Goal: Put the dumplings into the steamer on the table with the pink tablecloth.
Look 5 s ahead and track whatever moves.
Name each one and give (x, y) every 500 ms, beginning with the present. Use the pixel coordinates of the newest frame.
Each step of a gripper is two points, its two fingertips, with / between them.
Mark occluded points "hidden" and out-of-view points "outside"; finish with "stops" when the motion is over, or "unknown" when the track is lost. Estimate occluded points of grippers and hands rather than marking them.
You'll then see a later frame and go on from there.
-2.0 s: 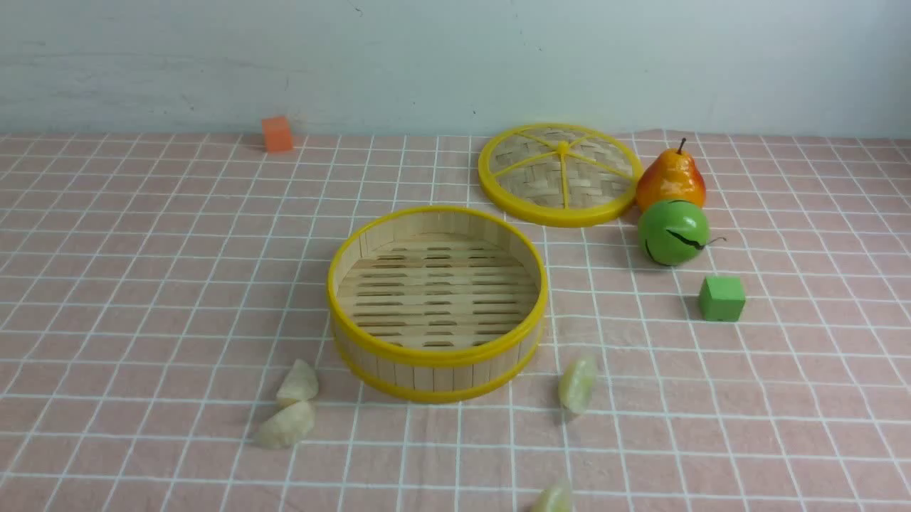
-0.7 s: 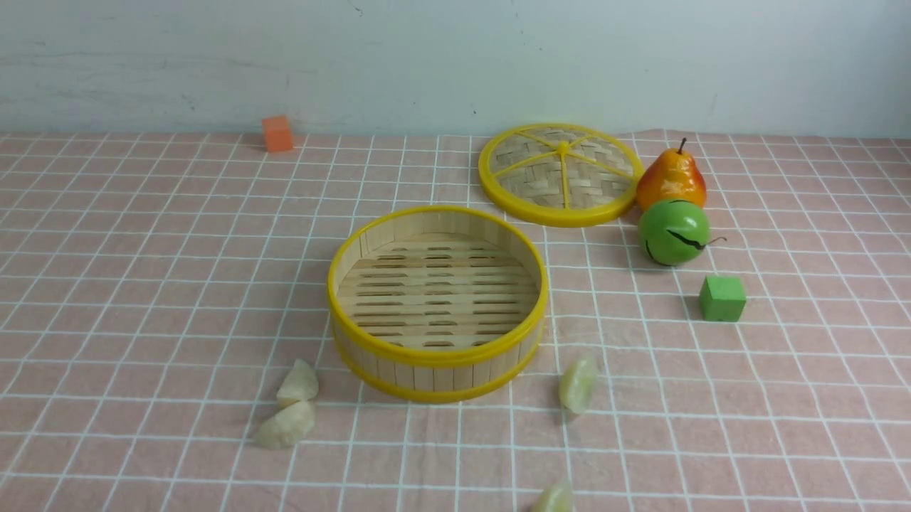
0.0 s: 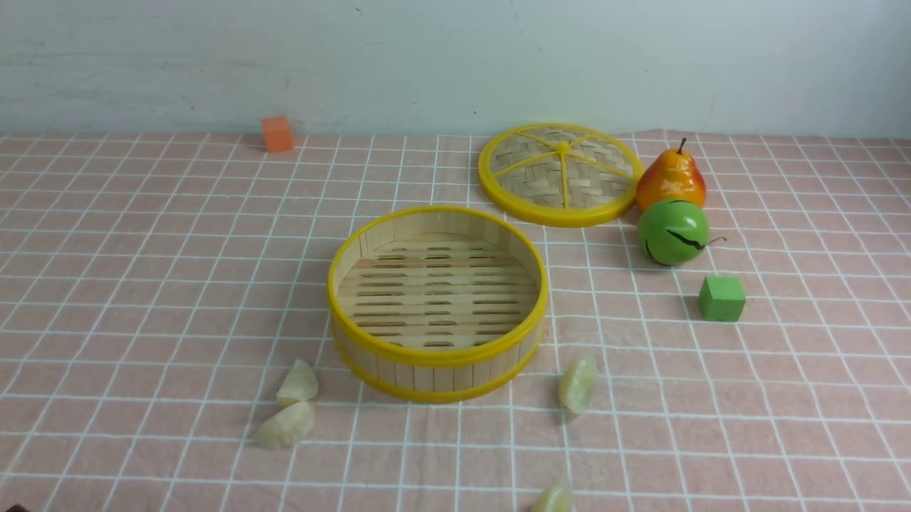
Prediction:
white dumpling: (298, 383) (298, 383) (298, 383) (298, 383) (298, 383) (296, 388) hidden hidden (474, 290) stops
robot's left gripper: outside outside/(32, 490) (66, 441)/(66, 441) (191, 424)/(193, 424) (232, 392)/(298, 401) (276, 396)/(332, 405) (308, 312)/(340, 317) (464, 268)/(495, 272) (445, 268)/(501, 278) (337, 210)/(406, 229) (251, 394)/(302, 433)
robot's right gripper: outside outside outside outside outside outside outside outside outside outside/(790, 506) outside/(786, 502)

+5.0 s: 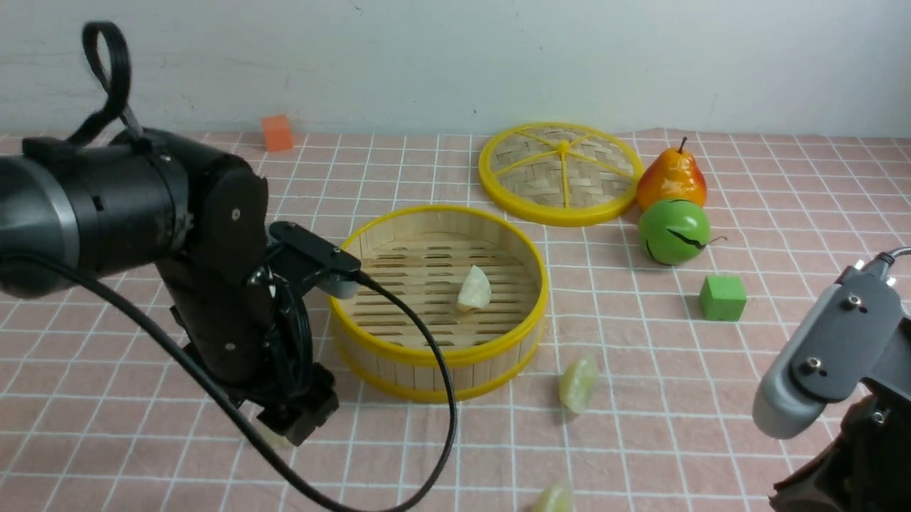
white dumpling: (285, 425) (285, 430) (309, 404) (350, 358) (391, 312) (410, 298) stops
pale green dumpling: (576, 384) (576, 384) (576, 384) (576, 384) (576, 384) (576, 384) (576, 384) (576, 384) (578, 385) (579, 387) (558, 317)
robot's left gripper: (251, 394)/(302, 433) (256, 412)/(305, 433) (290, 431)/(311, 439) (357, 314)/(381, 322) (423, 266)/(446, 271) (404, 283)/(429, 289) (391, 269)/(432, 279) (318, 38)/(322, 39) (112, 306)/(112, 306) (58, 459)/(58, 459) (56, 462)/(56, 462)
robot's right gripper: outside/(786, 502) outside outside outside outside (834, 507)/(838, 483) outside (655, 380)/(669, 365) (580, 381)/(636, 357) (542, 398)/(594, 385) (549, 345)/(578, 331)

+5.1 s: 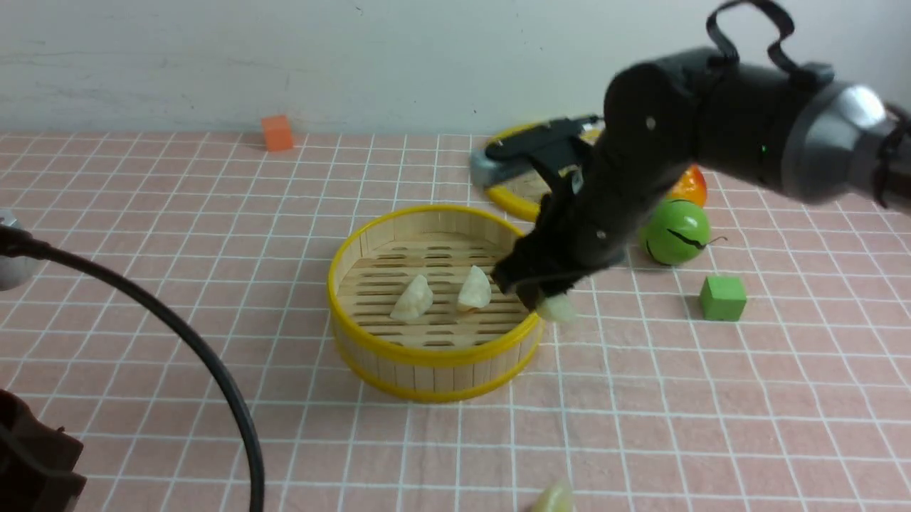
pale green dumpling: (554, 303) (454, 321) (448, 329) stops
pale green dumpling: (554, 501) (554, 501) (554, 501) (554, 501) (554, 501) (554, 494) (541, 452) (471, 273) (439, 256) stops
robot's left gripper: (56, 462)/(56, 462) (58, 458)/(58, 458) (54, 456)/(54, 456) outside (23, 475)/(25, 475) (21, 474)/(24, 476) (18, 473)/(23, 476) (18, 456)/(24, 458) (34, 425)/(40, 428) outside outside
robot's right gripper: (529, 312)/(558, 297) (424, 308)/(448, 292) (415, 306)/(461, 275) (478, 344)/(529, 314) outside/(570, 495) outside/(577, 504) (505, 426)/(531, 406) (433, 225)/(458, 212) (423, 263)/(458, 246) (507, 119)/(517, 114) (670, 125)/(670, 125)

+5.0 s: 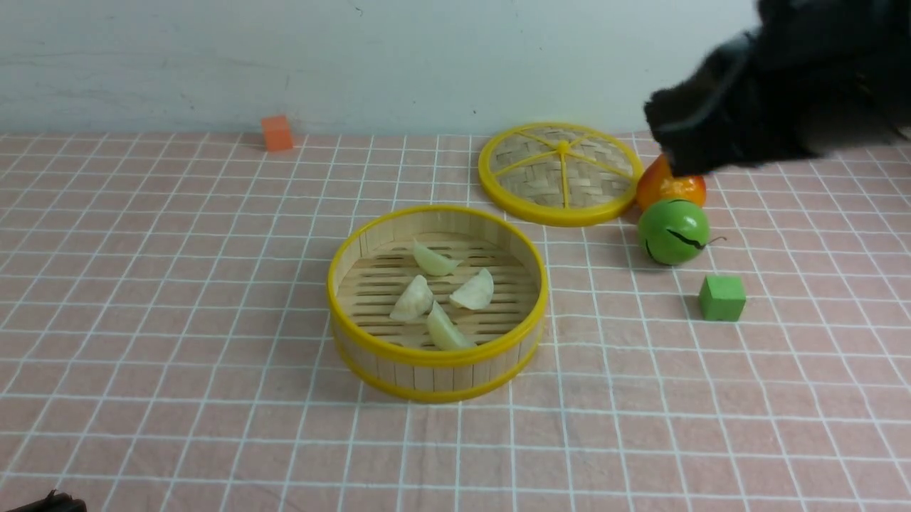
robot's left gripper: outside outside outside outside outside outside outside (56, 475)/(59, 476) outside outside outside
robot's right gripper: (654, 111)/(654, 111) (892, 165)/(893, 164) (902, 229)/(905, 227) outside outside outside stops

